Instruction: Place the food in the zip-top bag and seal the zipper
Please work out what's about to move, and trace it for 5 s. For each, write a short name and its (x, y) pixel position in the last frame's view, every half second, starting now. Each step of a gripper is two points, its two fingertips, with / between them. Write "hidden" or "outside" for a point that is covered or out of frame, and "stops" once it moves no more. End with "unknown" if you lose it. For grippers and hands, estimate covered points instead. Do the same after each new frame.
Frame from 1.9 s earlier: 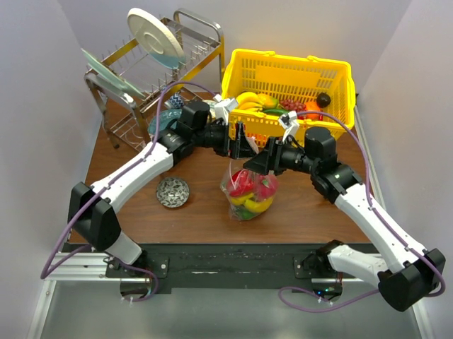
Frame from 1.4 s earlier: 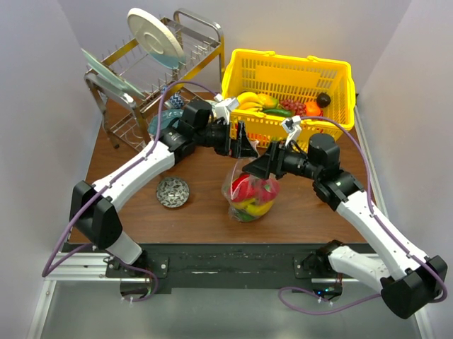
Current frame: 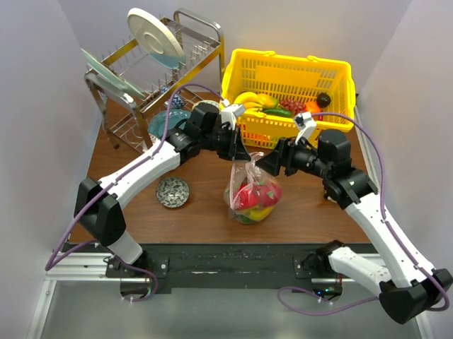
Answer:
clear zip-top bag of toy food: (252, 191) (249, 188) (248, 189) (248, 189) (242, 189) (242, 189) (243, 190) (244, 190) (244, 190) (244, 192) (241, 193)
robot's left gripper: (250, 158)/(250, 158) (246, 154)/(246, 154) (246, 156)/(246, 156) (246, 155)/(246, 155) (241, 135)/(250, 144) (251, 128)/(257, 149) (258, 136)/(264, 151) (261, 148)/(264, 159) (263, 154)/(263, 156) (261, 156)/(261, 158) (259, 159)/(259, 160)
robot's right gripper: (257, 162)/(269, 158) (268, 159)/(278, 154) (258, 159)/(263, 152) (251, 160)/(251, 160) (257, 158)/(258, 158) (259, 161)/(259, 161) (259, 163)/(259, 163) (259, 163)/(259, 163) (259, 165)/(260, 162) (264, 169)/(271, 152) (260, 168)/(263, 154)

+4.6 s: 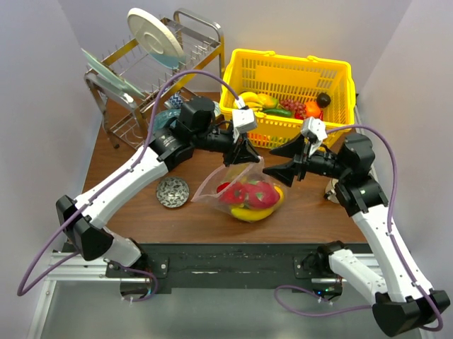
clear zip-top bag of toy food: (243, 192) (240, 193) (239, 194) (242, 189) (254, 180) (269, 170) (272, 162) (269, 157) (262, 160) (254, 163) (250, 165)
robot's left gripper: (259, 157)/(260, 158) (259, 159)/(260, 161) (259, 160)/(259, 161) (257, 157)/(257, 159) (250, 158)/(250, 159) (241, 157)/(242, 159) (235, 143)/(236, 144) (234, 124)/(236, 124) (217, 128)/(219, 129) (219, 123)/(231, 127) (206, 115)/(225, 122)
robot's right gripper: (263, 169)/(269, 151) (259, 169)/(261, 156) (256, 167)/(256, 165) (257, 162)/(257, 161) (284, 143)/(284, 143) (315, 138)/(315, 138) (312, 139)/(313, 139) (309, 132)/(309, 132) (302, 142)/(302, 142) (287, 135)/(297, 137) (290, 124)/(316, 128)

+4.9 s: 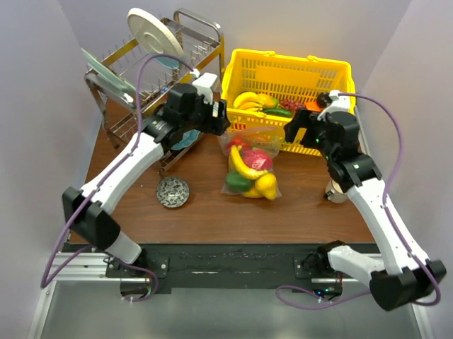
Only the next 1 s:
robot's left gripper: (209, 117)/(229, 123) (185, 138)/(206, 149) (172, 156)/(193, 169)
robot's right gripper: (286, 126)/(312, 129) (304, 141)/(328, 145) (302, 173)/(323, 174)

